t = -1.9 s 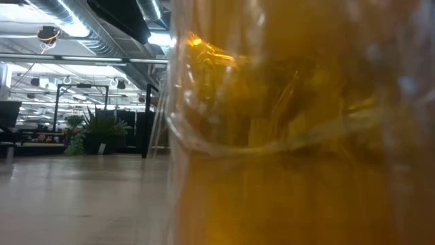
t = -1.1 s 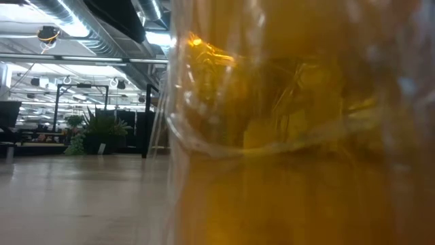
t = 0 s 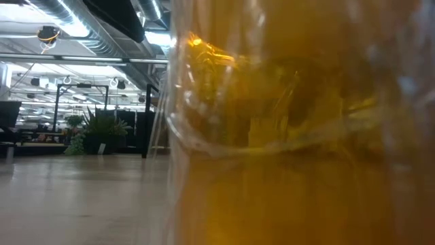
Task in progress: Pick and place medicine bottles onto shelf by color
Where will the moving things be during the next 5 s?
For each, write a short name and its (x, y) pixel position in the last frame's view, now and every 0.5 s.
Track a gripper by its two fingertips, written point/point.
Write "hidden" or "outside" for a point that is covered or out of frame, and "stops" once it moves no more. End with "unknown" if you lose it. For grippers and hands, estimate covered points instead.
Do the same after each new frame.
left gripper: (141, 44)/(145, 36) (139, 42)/(143, 35) (138, 41)/(142, 34) (136, 39)/(141, 33) (136, 39)/(140, 32) (133, 40)/(138, 34) (130, 47)/(137, 42) (140, 62)/(153, 56) (149, 78)/(169, 71) (157, 90)/(183, 83) (162, 86)/(188, 81)

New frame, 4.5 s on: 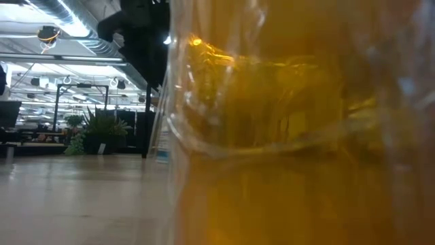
white medicine bottle with blue label: (167, 140) (167, 140) (167, 140) (167, 140) (167, 140) (167, 140) (168, 137) (168, 134) (168, 126) (167, 101) (166, 75)
left gripper: (157, 90)/(183, 83) (162, 86)/(188, 81) (157, 91)/(185, 86) (156, 107)/(186, 103) (158, 119)/(185, 116) (160, 131)/(184, 129) (161, 133)/(183, 132) (162, 129)/(182, 127) (163, 120)/(181, 119) (164, 95)/(180, 94) (165, 71)/(179, 68)

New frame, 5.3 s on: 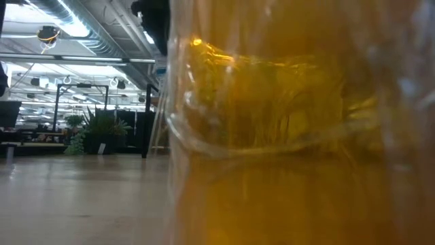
white medicine bottle with blue label: (166, 60) (164, 69) (163, 77) stops
left gripper: (165, 56)/(179, 53) (164, 66)/(177, 63) (163, 74)/(175, 72) (164, 75)/(176, 72) (164, 75)/(176, 72) (164, 75)/(176, 72) (164, 75)/(176, 72) (164, 74)/(178, 71) (162, 67)/(181, 65) outside outside

